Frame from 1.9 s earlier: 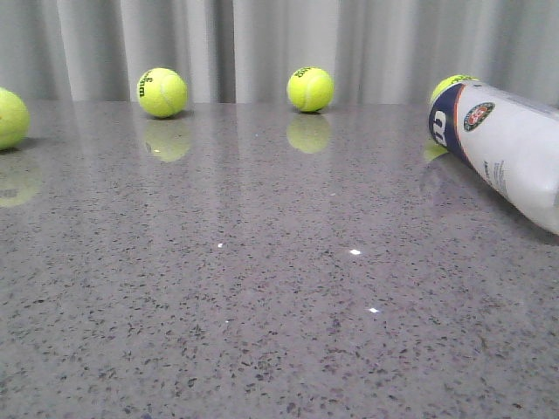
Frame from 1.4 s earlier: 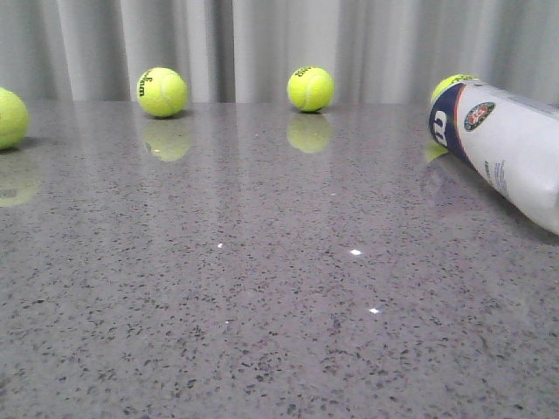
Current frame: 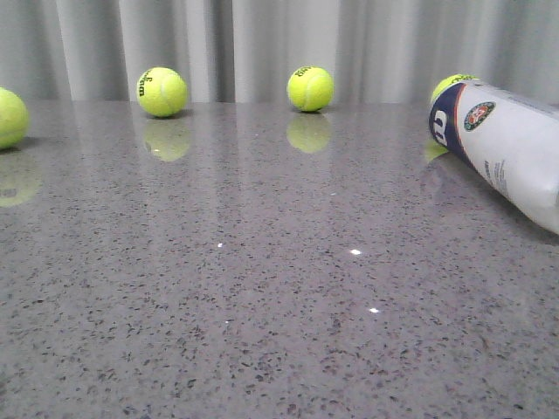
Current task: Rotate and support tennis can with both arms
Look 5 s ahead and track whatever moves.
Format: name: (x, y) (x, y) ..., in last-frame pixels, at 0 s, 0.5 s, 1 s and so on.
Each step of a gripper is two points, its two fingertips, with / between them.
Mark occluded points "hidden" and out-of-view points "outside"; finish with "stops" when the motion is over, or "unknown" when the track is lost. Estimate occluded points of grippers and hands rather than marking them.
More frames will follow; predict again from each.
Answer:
white and blue tennis can: (512, 152) (512, 152) (511, 149) (481, 119) (357, 55) (278, 109) (262, 144) stops
robot's right gripper: outside (503, 59)/outside (481, 123)/outside (464, 78)/(526, 80) (324, 36)/(350, 22) (274, 114)/(273, 91) (269, 137)/(269, 113) (268, 145)/(269, 117) (269, 138)/(271, 109) (301, 16)/(327, 3) outside

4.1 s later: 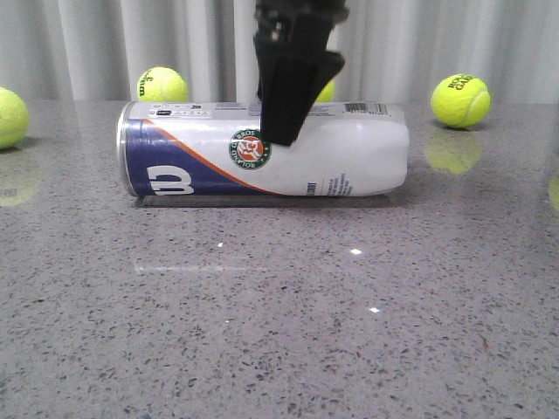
robot's right gripper: (270, 116)/(272, 87) outside outside outside outside outside outside stops

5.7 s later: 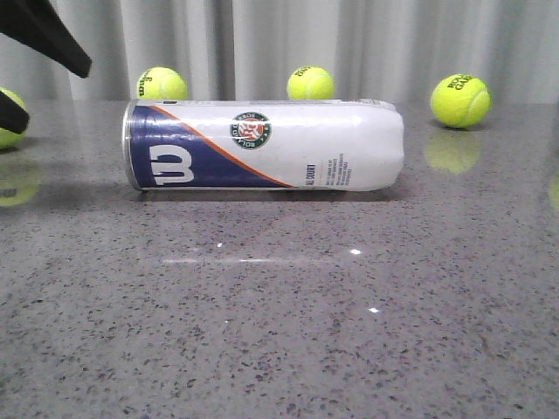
white and blue tennis can: (263, 145) (263, 145) (272, 135) (268, 105) (220, 64) (186, 37) (202, 62) (209, 60) (234, 56) (261, 56) (254, 56)
robot's left gripper: (6, 108)/(55, 72) (132, 121)/(172, 86) (185, 123)/(207, 101) (191, 46)/(195, 42) outside outside outside outside outside outside outside

